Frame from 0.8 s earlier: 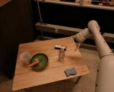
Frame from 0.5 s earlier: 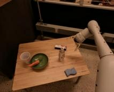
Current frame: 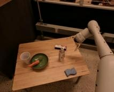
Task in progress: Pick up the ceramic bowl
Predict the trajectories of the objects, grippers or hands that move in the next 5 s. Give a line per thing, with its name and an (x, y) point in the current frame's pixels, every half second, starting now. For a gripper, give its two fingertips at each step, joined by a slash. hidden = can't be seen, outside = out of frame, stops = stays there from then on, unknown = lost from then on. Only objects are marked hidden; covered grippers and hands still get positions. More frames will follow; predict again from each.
robot's right gripper: (73, 51)/(66, 41) (73, 51)/(66, 41) (73, 51)/(66, 41) (73, 51)/(66, 41) (72, 53)/(63, 43) (67, 57)/(58, 52) (63, 59)/(53, 58) (63, 58)/(53, 57) (57, 58)/(47, 58) (53, 62)/(43, 62) (52, 63)/(41, 63)

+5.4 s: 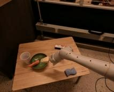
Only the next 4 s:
green ceramic bowl: (39, 61) (39, 61) (39, 61) (39, 61) (39, 61) (39, 61) (39, 61) (38, 62) (38, 59)
robot's right gripper: (52, 64)/(41, 62) (50, 63)/(40, 60) (49, 62)/(41, 61) (49, 62)/(42, 61) (50, 62)/(43, 61) (49, 62)/(42, 61) (47, 62)/(44, 62) (46, 63)/(45, 62) (47, 58)/(46, 58)

